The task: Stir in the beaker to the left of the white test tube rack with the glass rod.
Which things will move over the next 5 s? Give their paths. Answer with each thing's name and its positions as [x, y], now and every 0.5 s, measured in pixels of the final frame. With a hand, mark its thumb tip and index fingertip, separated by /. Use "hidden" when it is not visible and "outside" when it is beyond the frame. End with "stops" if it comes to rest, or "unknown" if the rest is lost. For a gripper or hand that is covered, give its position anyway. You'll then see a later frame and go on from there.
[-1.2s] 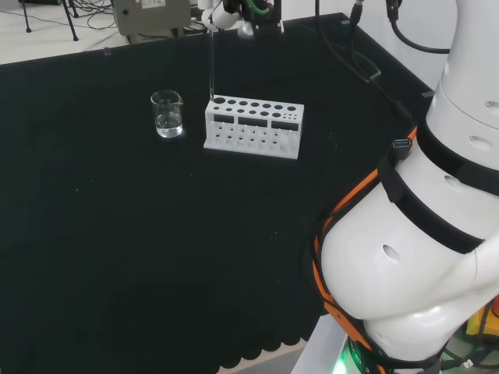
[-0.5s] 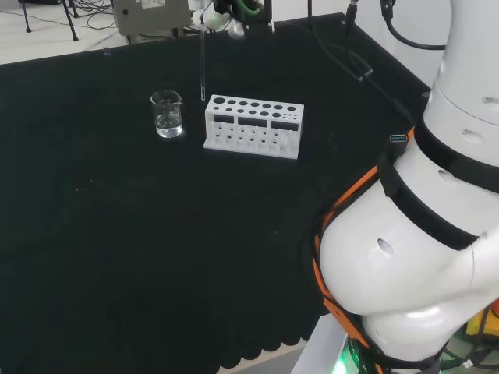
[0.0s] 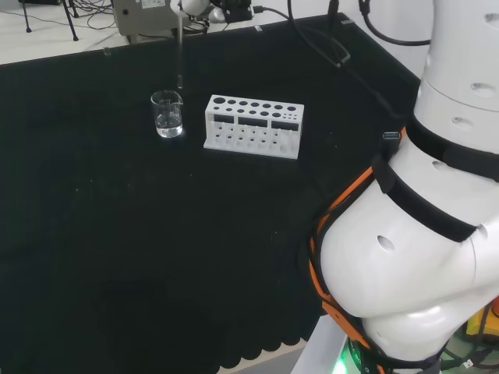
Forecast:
glass rod: [180, 42] [171, 47] [163, 51] [161, 56] [163, 61] [168, 69] [175, 77] [168, 87] [158, 86] [157, 82] [165, 86]
five-fingered robot hand: [182, 13]/[175, 5] [173, 17]/[165, 9] [164, 20]/[156, 13] [162, 25]/[154, 17] [165, 30]/[157, 21] [169, 40]/[162, 32] [176, 49]/[170, 41] [167, 59]/[161, 52] [156, 58]/[149, 51] [157, 55]/[150, 48] [166, 59]/[159, 52]

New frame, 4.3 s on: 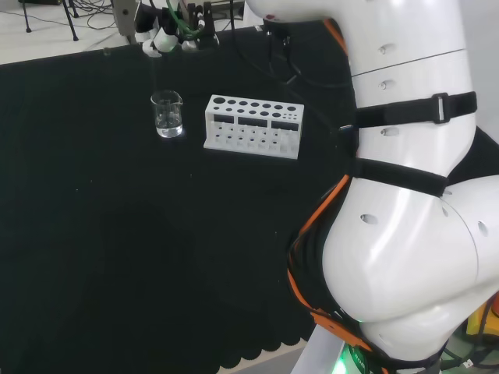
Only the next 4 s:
glass rod: [154, 81] [162, 84] [169, 88] [168, 87] [153, 79] [159, 76] [173, 76] [164, 80] [155, 76]
five-fingered robot hand: [153, 53]/[146, 46] [162, 57]/[155, 50] [171, 61]/[164, 54] [169, 60]/[162, 53] [148, 51]/[141, 44] [155, 47]/[148, 40] [174, 48]/[167, 41] [164, 53]/[157, 46] [154, 48]/[147, 41]

